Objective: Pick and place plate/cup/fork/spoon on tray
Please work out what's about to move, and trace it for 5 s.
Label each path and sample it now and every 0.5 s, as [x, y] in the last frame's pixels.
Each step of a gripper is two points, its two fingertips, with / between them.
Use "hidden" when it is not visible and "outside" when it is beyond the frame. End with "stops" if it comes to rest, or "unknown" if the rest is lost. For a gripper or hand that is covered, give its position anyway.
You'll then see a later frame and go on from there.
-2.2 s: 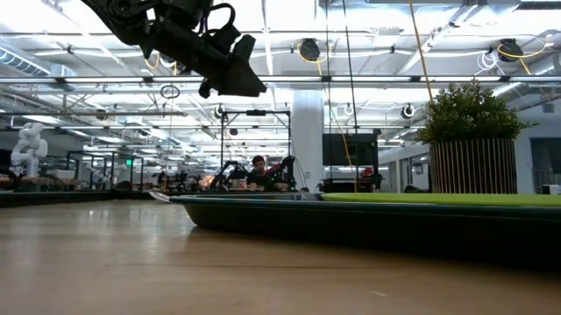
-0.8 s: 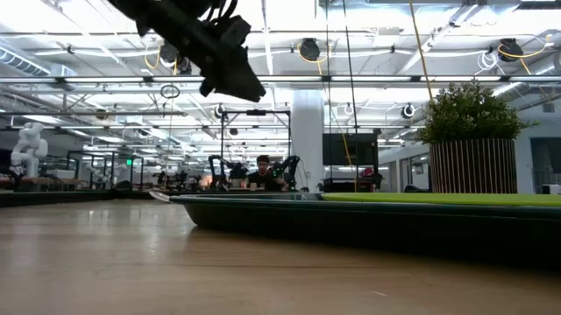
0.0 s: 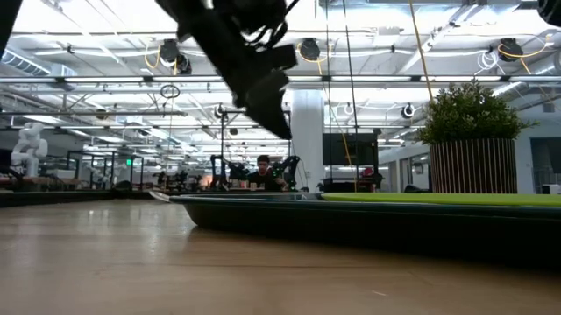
robot's left gripper: [284, 135]/[289, 136] [302, 168]/[304, 170] [289, 183]/[289, 186] [272, 192]/[277, 192] [275, 189]/[276, 191] [280, 181]/[285, 177] [279, 181]/[285, 177] [280, 194]/[286, 190] [280, 196]/[287, 193] [278, 205]/[285, 204] [273, 209]/[278, 208]

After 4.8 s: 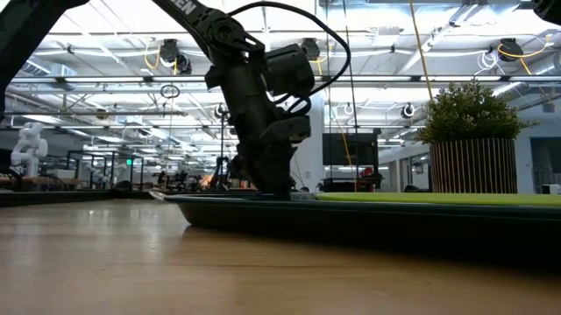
dark green tray: [400, 227] [388, 233] [385, 234] [393, 228] [397, 226] [395, 227] [383, 226] [367, 225] [346, 224] [323, 224] [298, 220]
lime green plate: [449, 199] [436, 201] [431, 201] [438, 199] [444, 198] [446, 199] [438, 198] [422, 197] [399, 196] [360, 197] [329, 196]
gold faceted cup: hidden hidden hidden hidden hidden hidden [555, 148] [542, 154] [522, 155] [476, 158] [422, 161]
robot's left gripper: [275, 208]/[281, 207] [268, 210]/[273, 209] [266, 210]/[272, 209] [267, 209]/[274, 208] [268, 211]/[277, 209] [252, 215]/[262, 214] [233, 217]/[243, 217] [213, 217]/[223, 218] [191, 203]/[201, 205] [169, 207]/[179, 207] [129, 210]/[141, 210]

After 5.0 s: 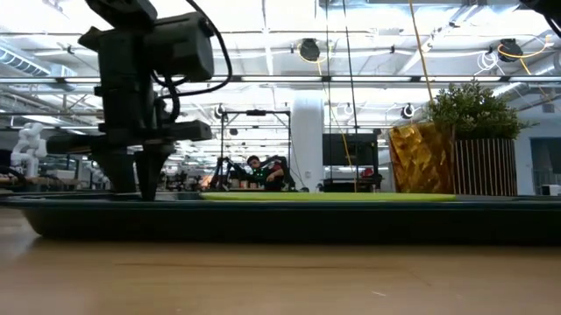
dark green tray: [298, 220] [287, 222] stops
lime green plate: [329, 196] [314, 197] [308, 197] stops
robot's left gripper: [129, 210]/[141, 210] [107, 210]/[119, 210] [107, 208]/[131, 208] [142, 164]/[167, 158] [243, 38]/[258, 21] outside outside outside outside outside outside

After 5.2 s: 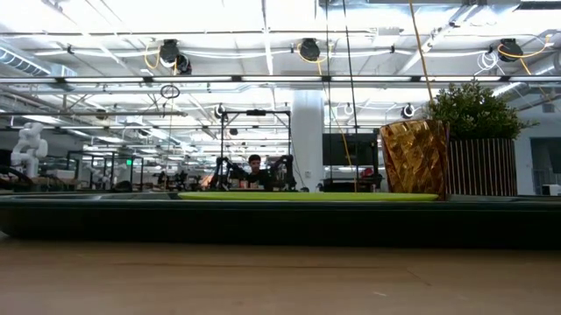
robot's left gripper: outside outside outside outside outside outside [316, 7]/outside outside outside [224, 53]/[234, 48] [219, 80]/[225, 77]
robot's right gripper: outside outside outside outside outside outside outside outside outside [338, 49]/[336, 55] [442, 27]/[437, 37]

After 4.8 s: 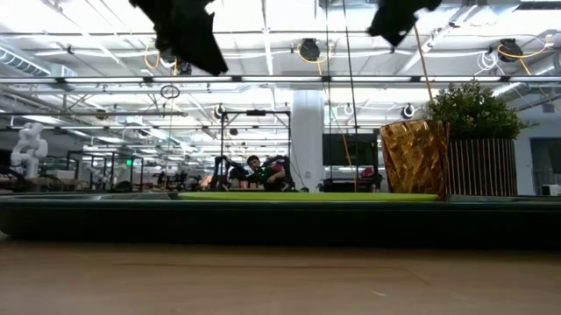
lime green plate: [309, 196] [309, 196] [309, 196] [309, 196] [309, 196] [308, 196] [306, 196] [305, 196] [294, 195] [287, 195] [287, 195]
gold faceted cup: [415, 160] [415, 160] [415, 160] [415, 160] [415, 160] [414, 160] [412, 161] [411, 161] [397, 162] [387, 163] [387, 163]
robot's left gripper: [220, 73]/[227, 70] [220, 79]/[225, 77] [221, 94]/[227, 92] [219, 88]/[225, 85] stops
robot's right gripper: [376, 23]/[373, 31] outside outside outside outside outside outside outside outside outside outside

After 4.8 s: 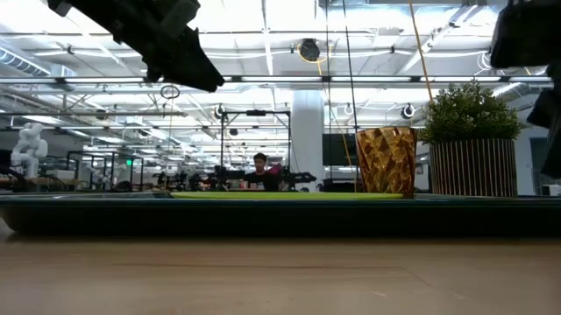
lime green plate: [287, 195] [287, 195] [299, 196] stops
gold faceted cup: [387, 163] [387, 163] [401, 162] [405, 162] stops
robot's left gripper: [218, 88]/[224, 82] [217, 87]/[223, 82] [217, 87]/[223, 82] [219, 85]/[226, 80] [216, 96]/[223, 94] [229, 83]/[237, 75] [180, 104]/[185, 105] [186, 151]/[183, 155] [190, 161]/[185, 164] [186, 185]/[180, 187] [193, 187]/[187, 188]
robot's right gripper: [557, 172]/[557, 172] outside outside outside outside outside outside outside outside outside outside

